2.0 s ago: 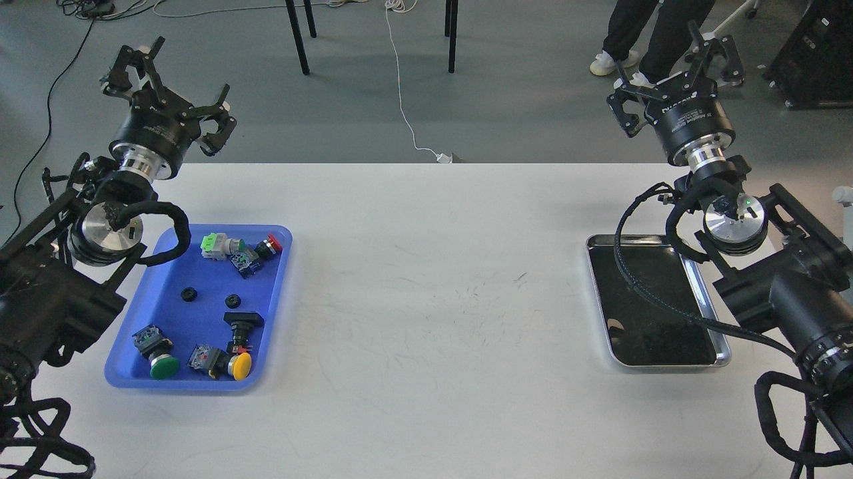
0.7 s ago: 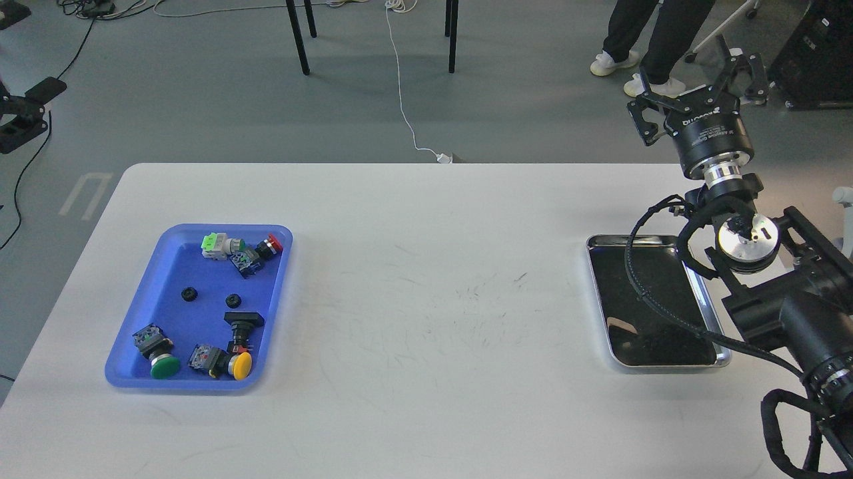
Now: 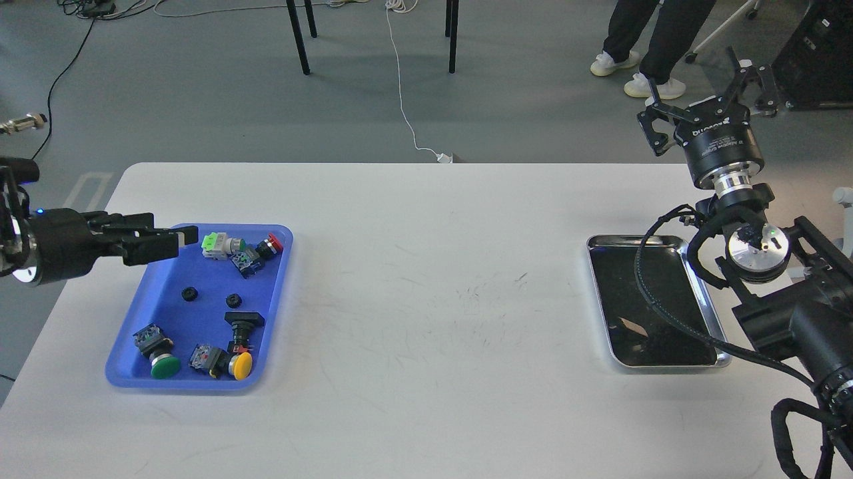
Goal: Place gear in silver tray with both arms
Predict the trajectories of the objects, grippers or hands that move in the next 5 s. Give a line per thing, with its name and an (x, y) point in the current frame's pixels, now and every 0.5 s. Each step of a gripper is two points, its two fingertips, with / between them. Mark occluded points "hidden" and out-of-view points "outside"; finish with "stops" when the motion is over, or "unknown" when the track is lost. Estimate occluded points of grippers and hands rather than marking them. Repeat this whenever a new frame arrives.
small black gear: (189, 294) (189, 294) (189, 294) (189, 294) (189, 294) (189, 294) (229, 252) (322, 209) (427, 257) (505, 316) (497, 326)
robot's left gripper: (190, 223)/(149, 216) (213, 294)/(185, 276) (204, 297)/(180, 284) (200, 295)/(179, 285) (190, 299)/(183, 296) (190, 298)/(185, 296) (212, 267)/(208, 265) (325, 213)/(322, 210) (472, 280)/(468, 276) (505, 319)/(502, 314) (507, 335)/(491, 311)
robot's right gripper: (726, 49)/(655, 78) (748, 58)/(676, 88) (749, 58)/(677, 88) (749, 59)/(677, 88) (756, 51)/(683, 80) (769, 48)/(694, 78) (776, 46)/(700, 76) (828, 17)/(745, 60) outside/(758, 5) outside outside

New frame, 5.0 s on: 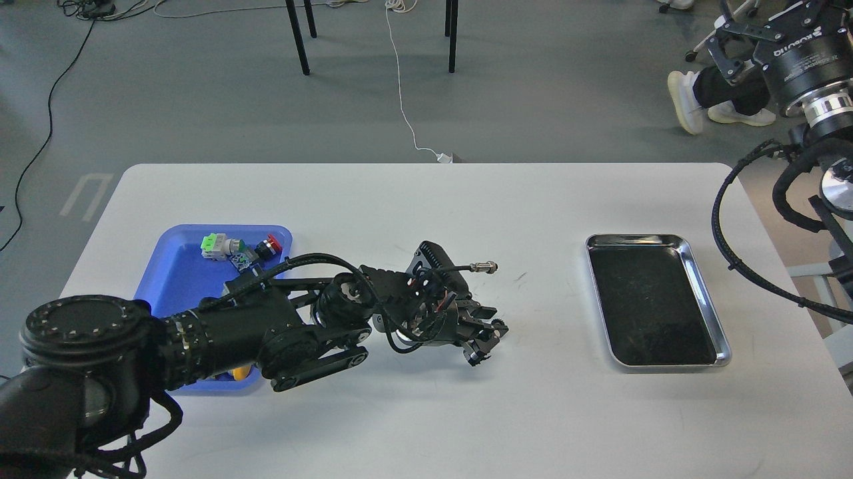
small black gear: (497, 326) (497, 326) (497, 326) (497, 326) (497, 326) hidden hidden hidden hidden (657, 322) (657, 322)
robot's left gripper: (507, 335)/(491, 312) (471, 173)/(437, 177) (255, 7)/(282, 69) outside/(205, 32) outside/(195, 34) outside/(199, 42) outside/(185, 44) outside/(174, 42) outside/(175, 40) outside/(180, 43) outside/(198, 41)
robot's right gripper: outside outside outside (467, 127)/(509, 139) (483, 283)/(510, 266) (490, 330)/(511, 314) (484, 335)/(490, 331) (508, 284)/(512, 281) (659, 297)/(662, 294) (648, 330)/(669, 313) (611, 205)/(654, 195)

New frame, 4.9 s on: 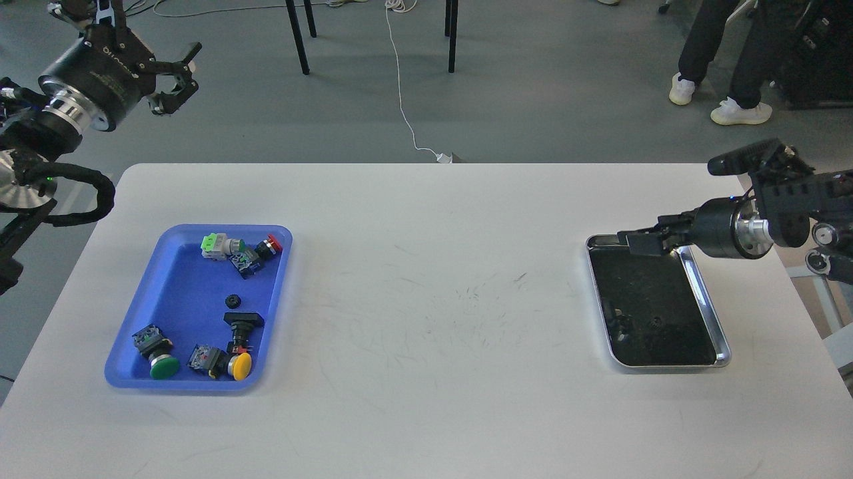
small black gear: (232, 301) (232, 301) (232, 301) (232, 301) (232, 301) (232, 301) (232, 301) (232, 301) (232, 301) (234, 300) (231, 259)
robot's left gripper: outside/(193, 43) (264, 49)/(255, 97) (292, 219)/(251, 212) (250, 277)/(221, 260) (242, 289)/(218, 279) (243, 297)/(224, 289) (243, 301)/(224, 294) (240, 303)/(221, 295) (240, 308)/(225, 302) (236, 308)/(229, 305) (232, 258)/(225, 255)
robot's right gripper: (619, 234)/(661, 219) (627, 5)/(637, 55) outside/(621, 34) (707, 118)/(643, 154) (716, 127)/(652, 162) stops

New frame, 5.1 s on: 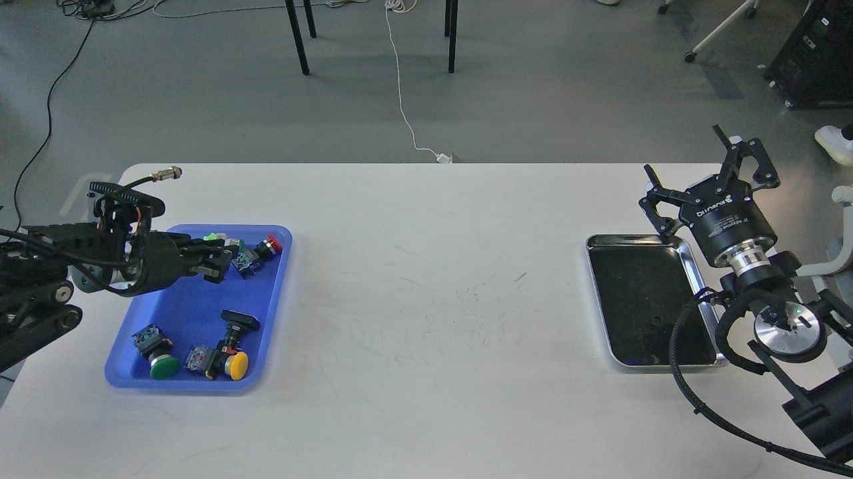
small black gear: (231, 251) (362, 239) (467, 287) (482, 313) (480, 317) (480, 317) (480, 317) (480, 317) hidden hidden hidden
robot's left gripper: (234, 249)/(226, 246) (365, 231)/(358, 228) (480, 291)/(474, 286) (486, 310)/(479, 304) (512, 323)/(480, 300) (479, 161)/(445, 184) (263, 45)/(300, 99) (220, 2)/(272, 54) outside/(279, 42) stops
robot's right gripper: (715, 128)/(651, 163) (737, 113)/(671, 156) (755, 81)/(691, 134) (722, 37)/(665, 98) (712, 36)/(658, 98) (666, 2)/(626, 72) (537, 68)/(550, 121) (504, 286)/(532, 273) (471, 316)/(495, 295) (443, 322)/(466, 296) (467, 333)/(484, 310)

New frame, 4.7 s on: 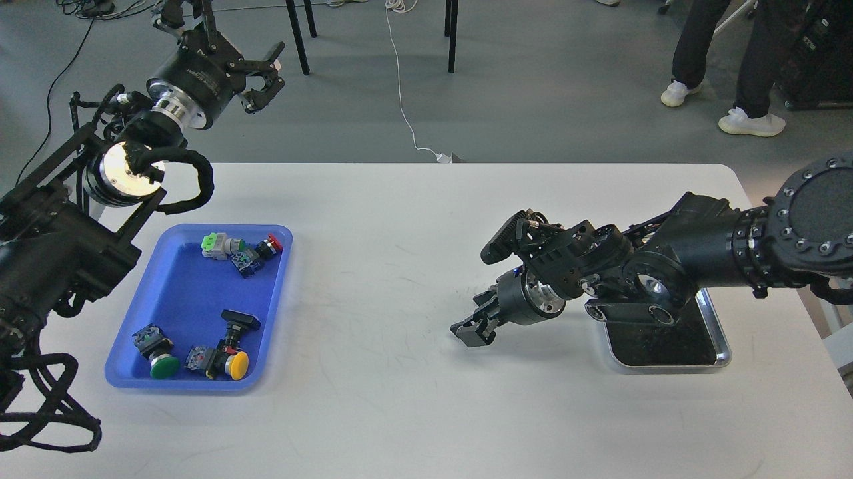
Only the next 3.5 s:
small black gear: hidden hidden (480, 317) (551, 266) (629, 264) (651, 287) stops
robot's left gripper: outside/(276, 43) outside/(275, 43) outside/(269, 43) outside/(249, 38) outside/(251, 51) (201, 1)/(254, 56) (195, 2)/(250, 56) outside/(237, 38)
robot's right gripper: (458, 332)/(479, 306) (466, 333)/(479, 317) (476, 326)/(482, 317) (541, 249)/(548, 240) (646, 274)/(654, 264) (646, 294)/(669, 267) (617, 89)/(662, 86) outside

